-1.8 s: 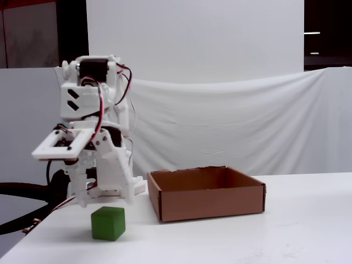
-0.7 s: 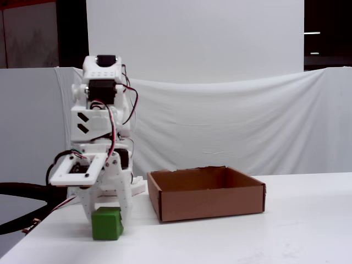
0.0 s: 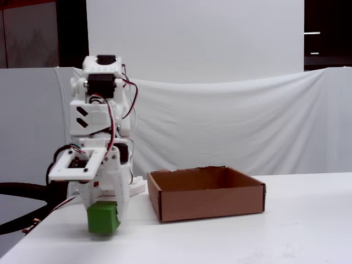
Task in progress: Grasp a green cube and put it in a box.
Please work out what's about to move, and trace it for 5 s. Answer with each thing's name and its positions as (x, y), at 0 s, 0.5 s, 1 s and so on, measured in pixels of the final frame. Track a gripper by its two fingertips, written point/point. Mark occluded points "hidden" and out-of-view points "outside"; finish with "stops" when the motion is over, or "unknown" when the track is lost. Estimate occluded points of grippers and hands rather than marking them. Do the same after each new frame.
green cube: (103, 218) (134, 186) (164, 155) (178, 183) (182, 195) stops
gripper: (104, 227)/(108, 228) (115, 198)/(119, 199) (155, 163)/(160, 162) (174, 183)/(180, 182) (175, 193)/(184, 192) (169, 189)/(190, 189) (164, 161)/(183, 157) (114, 175)/(121, 173) (109, 201)/(115, 201) (108, 203)/(109, 203) (107, 203)/(109, 203)

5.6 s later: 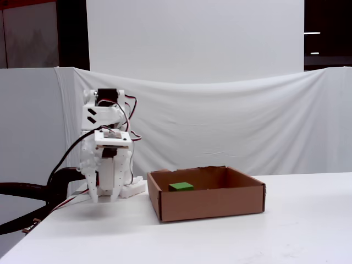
gripper: (107, 203)/(107, 203) (108, 203)/(112, 203) (108, 204)/(117, 203) stops

